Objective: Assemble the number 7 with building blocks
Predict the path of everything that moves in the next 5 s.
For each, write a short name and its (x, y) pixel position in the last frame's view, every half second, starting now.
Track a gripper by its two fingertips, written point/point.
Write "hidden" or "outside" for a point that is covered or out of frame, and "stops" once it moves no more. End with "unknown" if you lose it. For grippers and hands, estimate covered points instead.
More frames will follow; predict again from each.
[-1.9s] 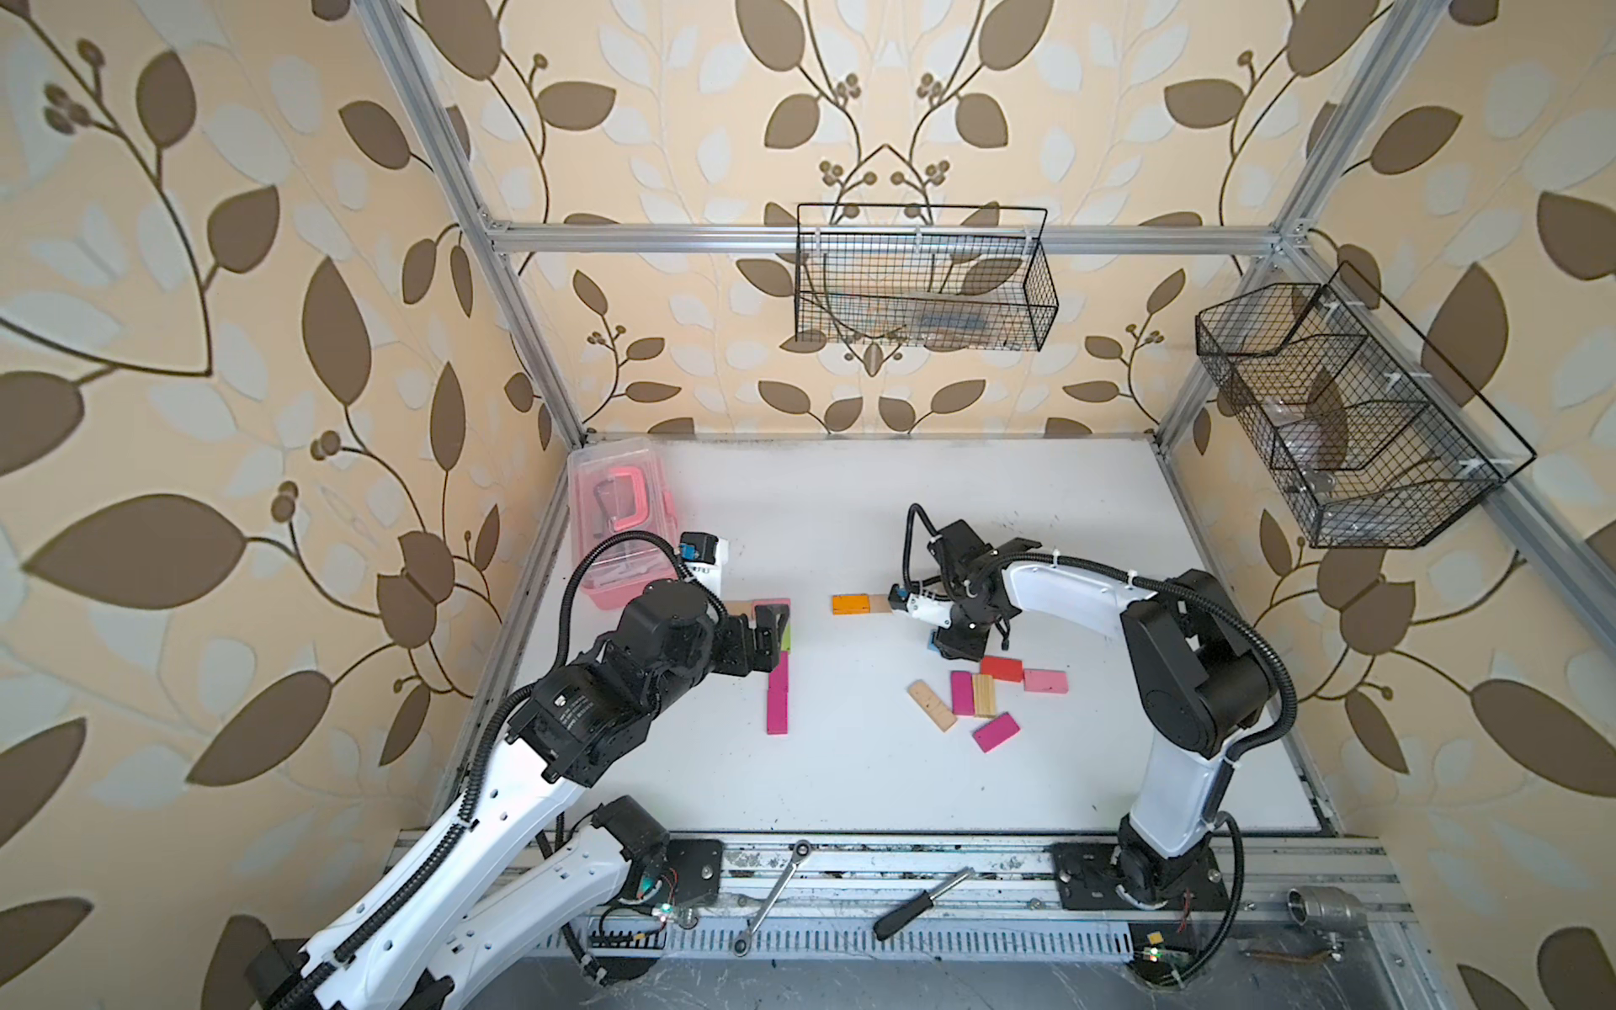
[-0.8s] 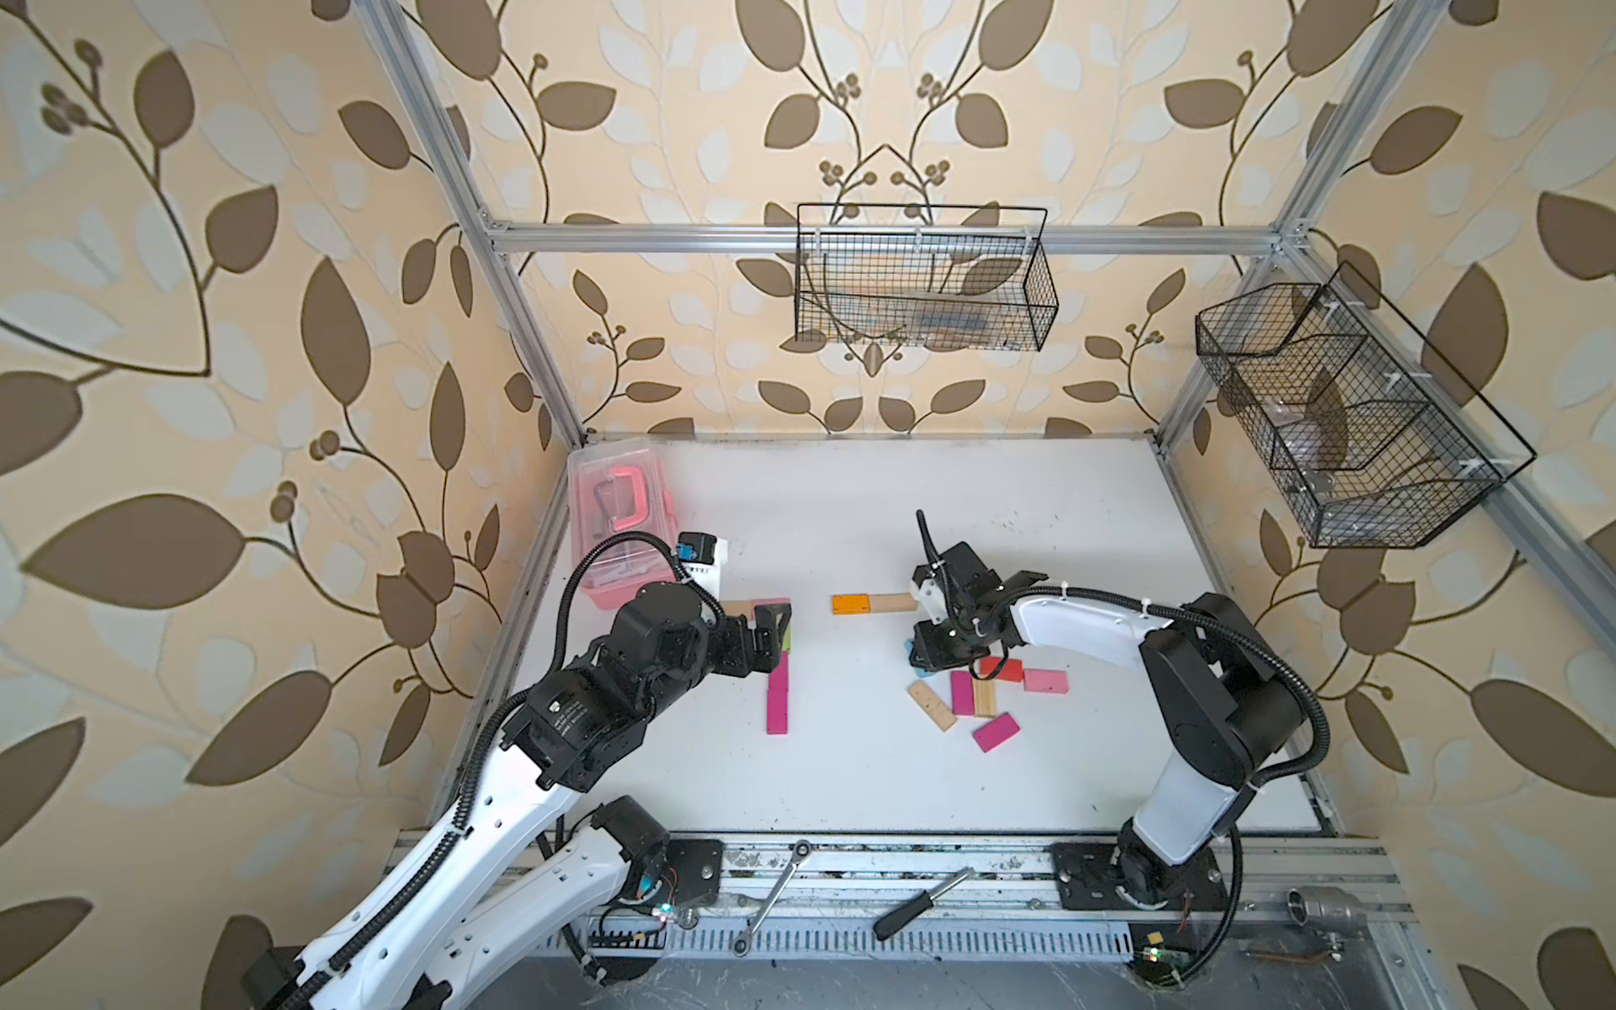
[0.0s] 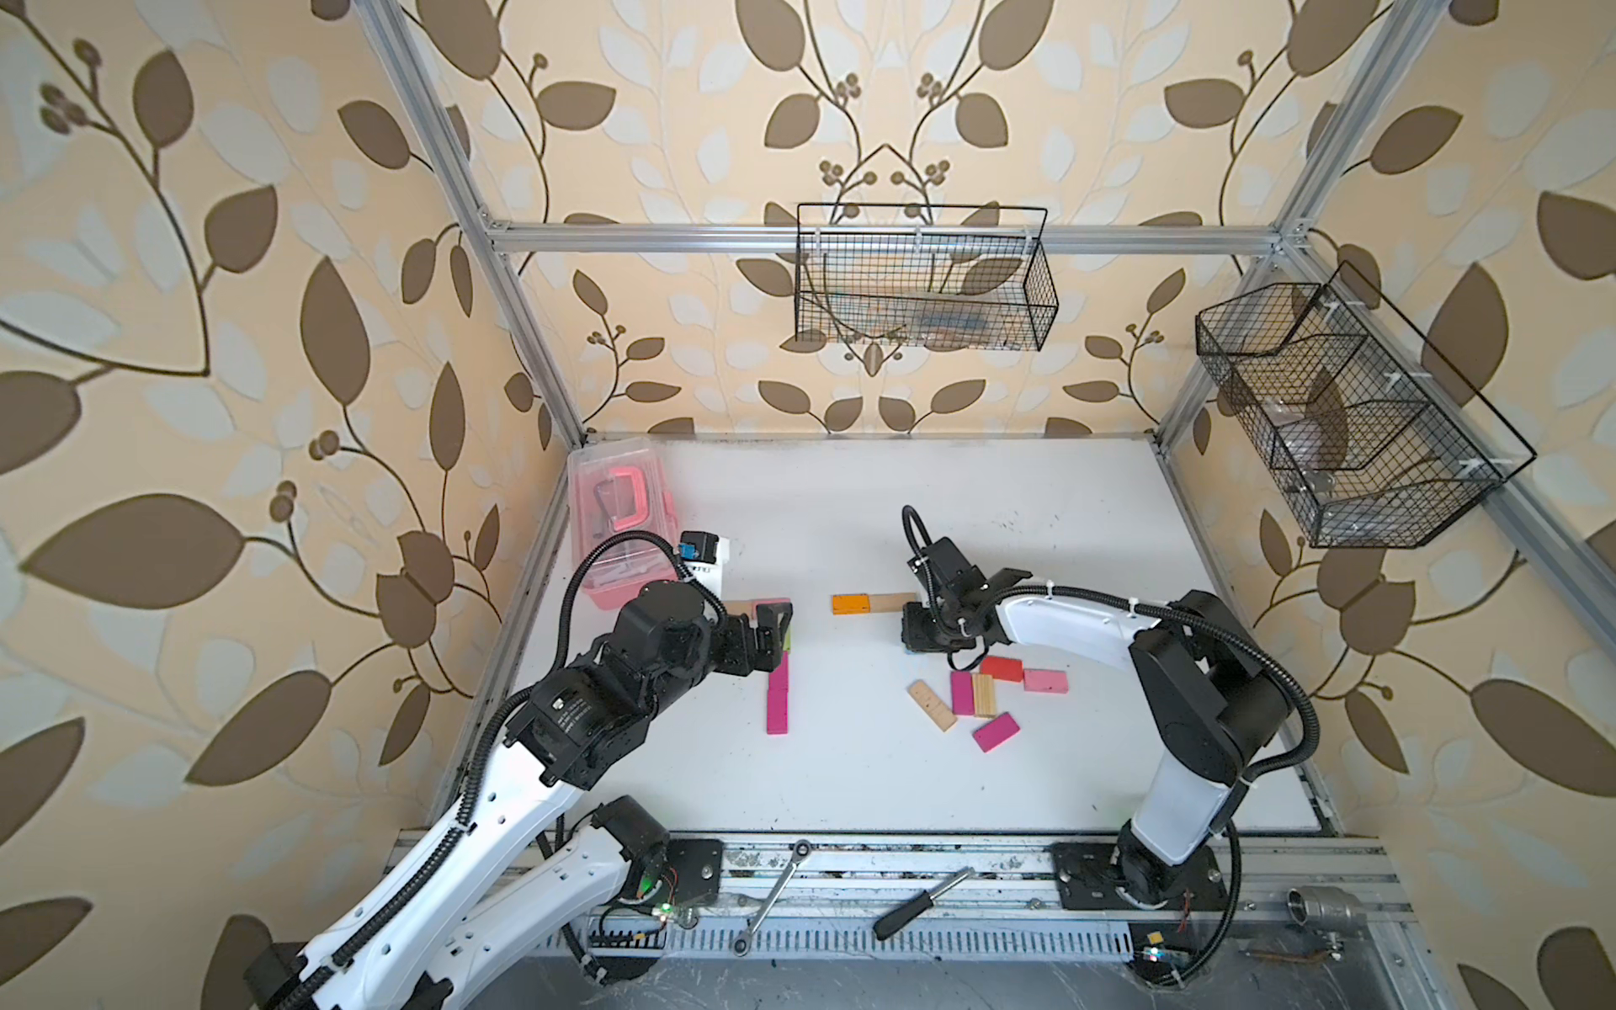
robot's left gripper: (721, 602)/(789, 609) (722, 602)/(790, 609) (722, 602)/(790, 609) (770, 617)/(830, 626) (854, 665)/(890, 665) (877, 656)/(898, 654) (882, 644)/(894, 643) (889, 641)/(897, 640) stops
robot's right gripper: (905, 637)/(919, 637) (900, 638)/(928, 637) (890, 604)/(948, 600) (930, 634)/(983, 632) (948, 650)/(956, 648) (931, 657)/(937, 656) (927, 649)/(931, 649) (922, 646)/(926, 645) (919, 642)/(923, 641) stops

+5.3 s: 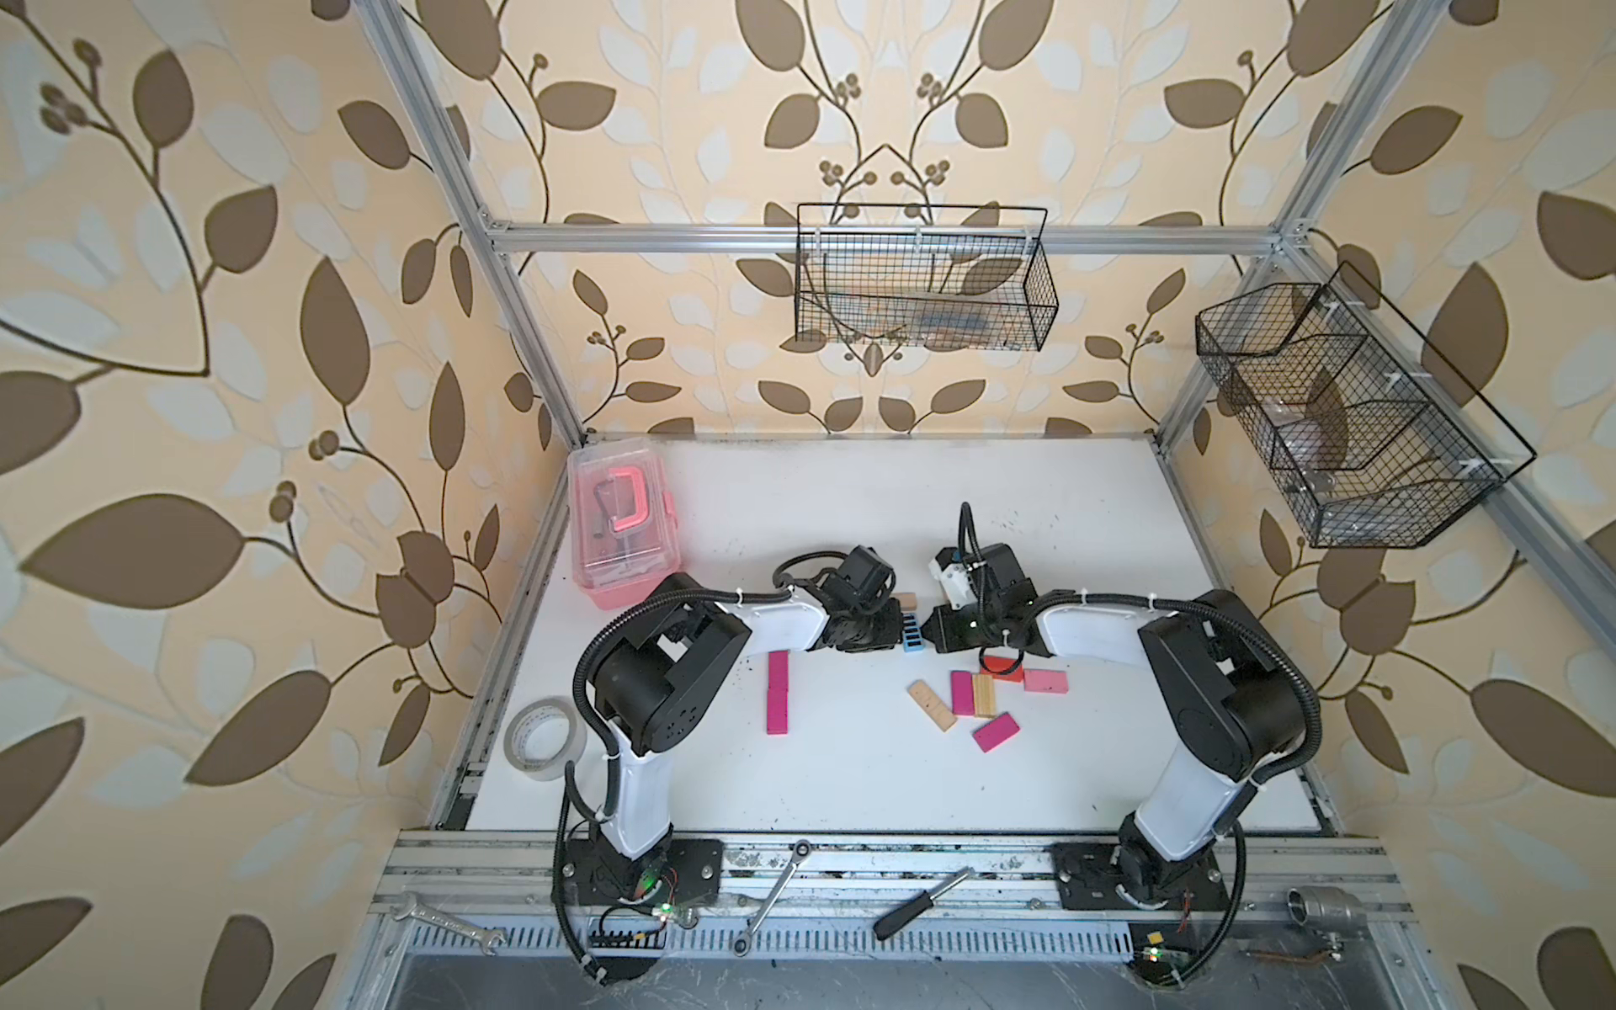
robot's left gripper: (894, 635)/(901, 634) (894, 635)/(901, 634) (894, 632)/(901, 630) (892, 631)/(905, 629) (883, 634)/(905, 631) (876, 634)/(899, 631) (869, 633)/(893, 630) (871, 629)/(887, 627) (882, 628)/(898, 627) (880, 627)/(903, 625) (820, 651)/(866, 649)
robot's right gripper: (920, 633)/(924, 632) (920, 632)/(924, 632) (920, 632)/(924, 631) (923, 630)/(927, 630) (920, 633)/(924, 632) (928, 631)/(949, 627) (950, 614)/(982, 607) (982, 593)/(1018, 588) (994, 595)/(1030, 590) (989, 603)/(1024, 597) (934, 705)/(969, 685)

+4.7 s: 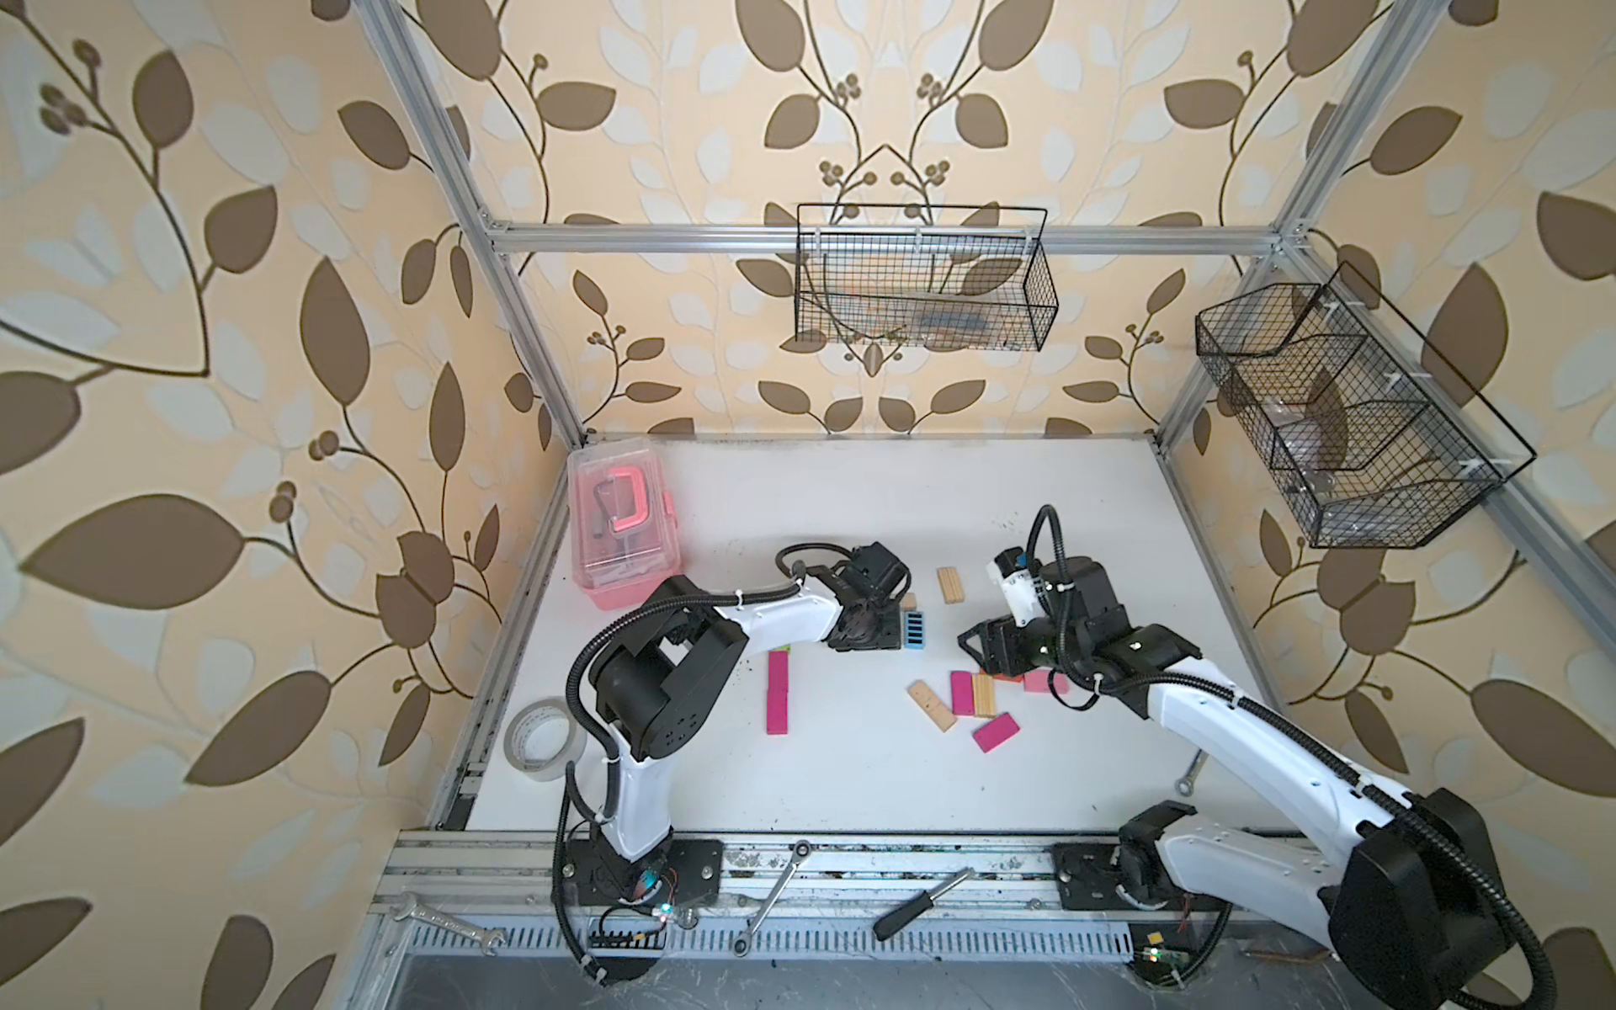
long wooden block: (932, 704) (932, 704) hidden (929, 692) (917, 694) (918, 680) stops
robot's left gripper: (862, 635)/(895, 633) (794, 636)/(859, 633) (734, 616)/(804, 617) (704, 624)/(776, 630) (712, 624)/(783, 631) (715, 621)/(786, 629) stops
robot's right gripper: (961, 640)/(997, 628) (924, 732)/(956, 710) (917, 710)/(936, 698) (919, 693)/(930, 689) (906, 686)/(918, 687) (912, 673)/(924, 674) (909, 666)/(921, 667) (902, 662)/(937, 662) (948, 668)/(980, 667) (949, 673)/(970, 672) (942, 688)/(958, 685)

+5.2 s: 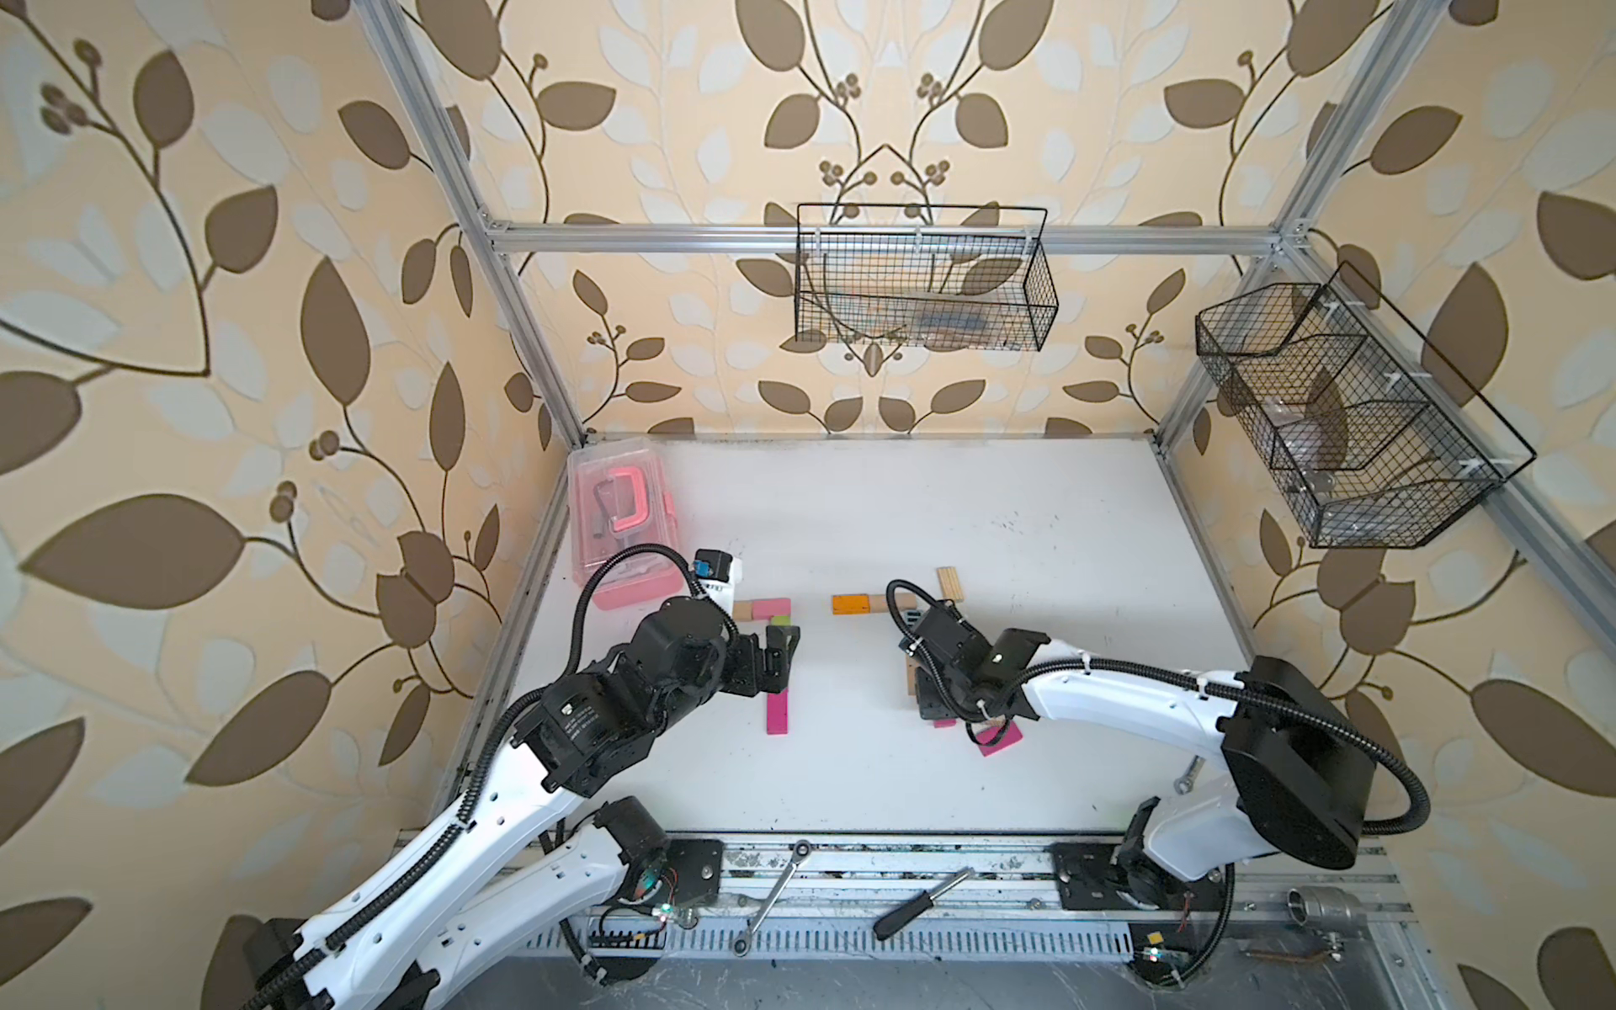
robot's right gripper: (929, 695)/(946, 694) (915, 712)/(931, 712) (906, 710)/(931, 710) (920, 725)/(956, 718) (933, 755)/(939, 754) (912, 751)/(917, 750) (914, 756)/(920, 755) (917, 748)/(923, 747) (913, 739)/(919, 738) stops

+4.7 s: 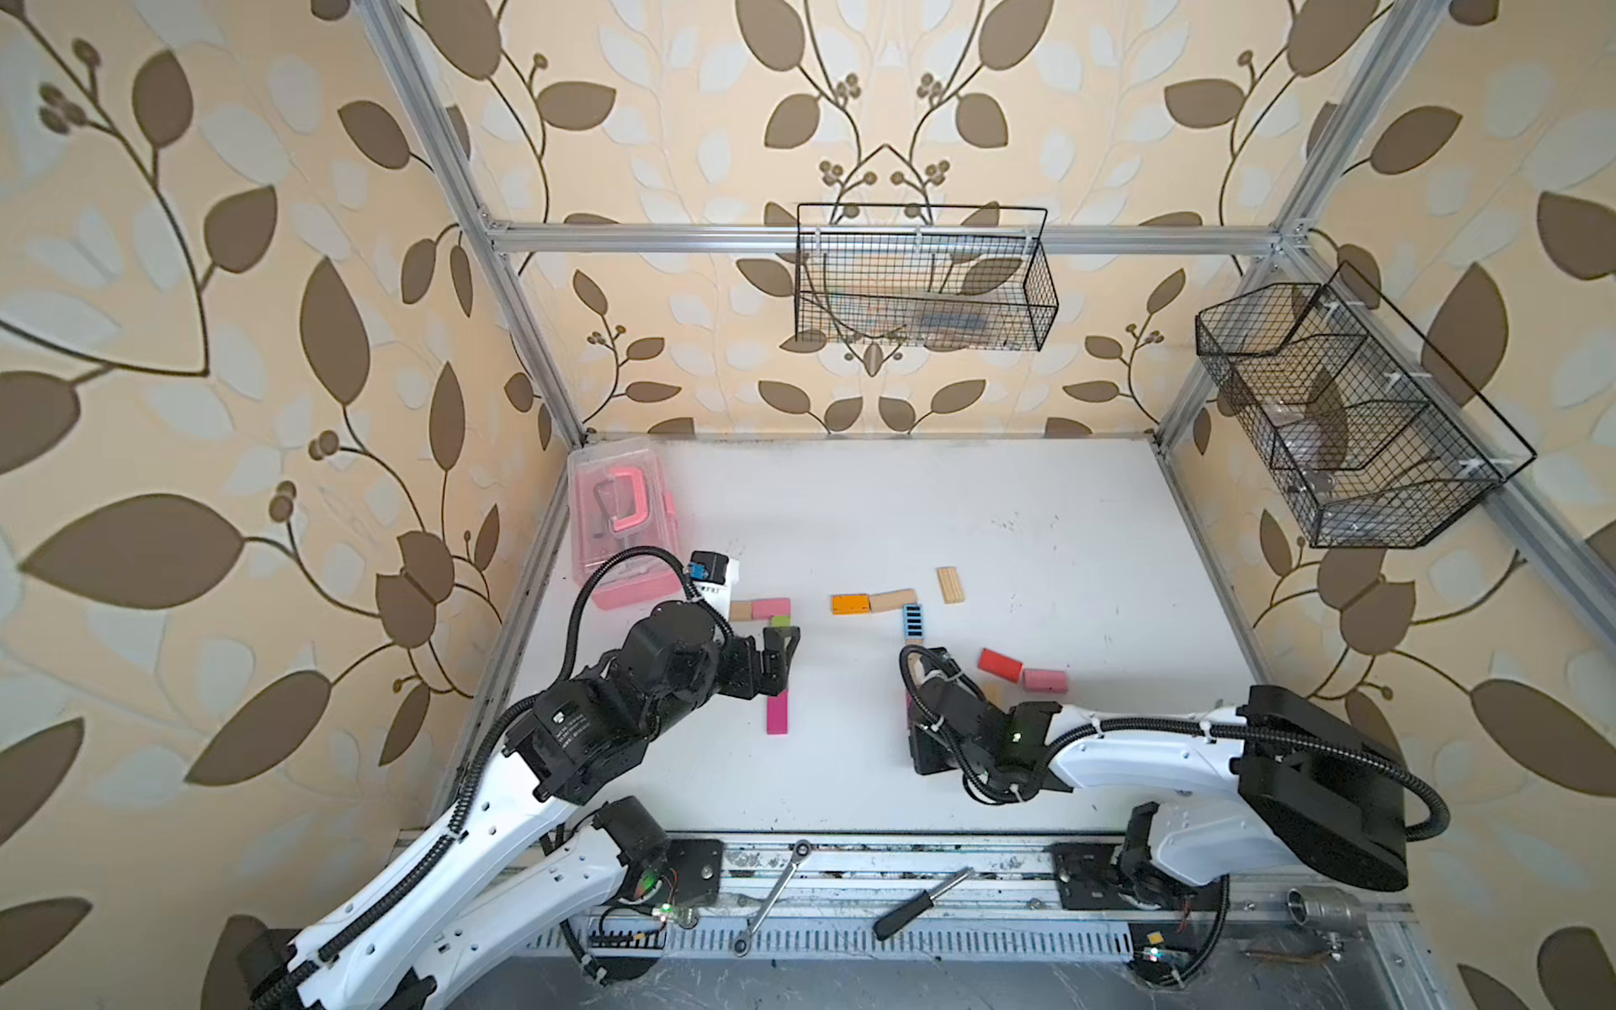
robot's left gripper: (729, 623)/(797, 634) (730, 623)/(797, 634) (757, 624)/(823, 633) (810, 642)/(858, 641) (823, 616)/(842, 613) stops
robot's right gripper: (914, 737)/(920, 736) (919, 736)/(924, 735) (952, 699)/(959, 698) (963, 640)/(979, 639) (927, 620)/(941, 617) (918, 601)/(928, 599) (910, 581)/(914, 580) (908, 582)/(910, 581) stops

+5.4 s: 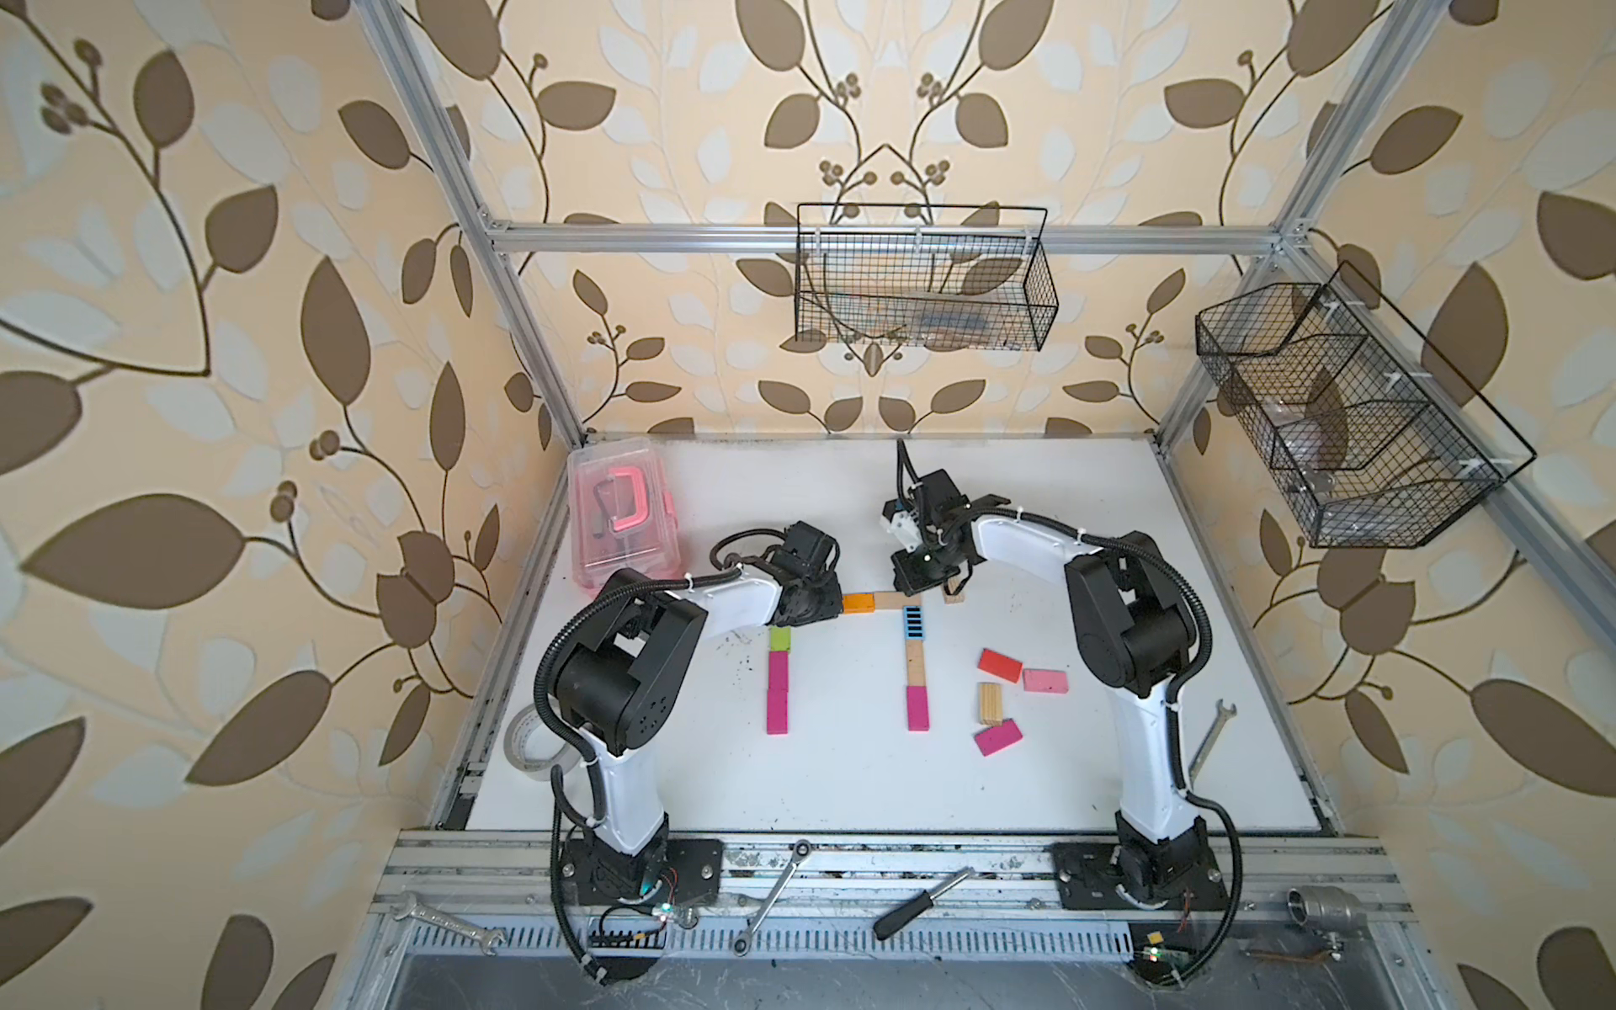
robot's left gripper: (816, 606)/(833, 602) (819, 606)/(836, 602) (812, 606)/(834, 601) (793, 582)/(849, 572) (789, 595)/(846, 592) (778, 598)/(837, 598) (767, 591)/(827, 593) stops
robot's right gripper: (895, 586)/(898, 585) (894, 587)/(897, 586) (906, 584)/(909, 583) (935, 608)/(940, 607) (959, 621)/(985, 616) (946, 594)/(976, 588) (941, 586)/(963, 579) (956, 601)/(967, 595) (983, 590)/(991, 580) (998, 591)/(1002, 580) (1001, 589)/(1002, 577)

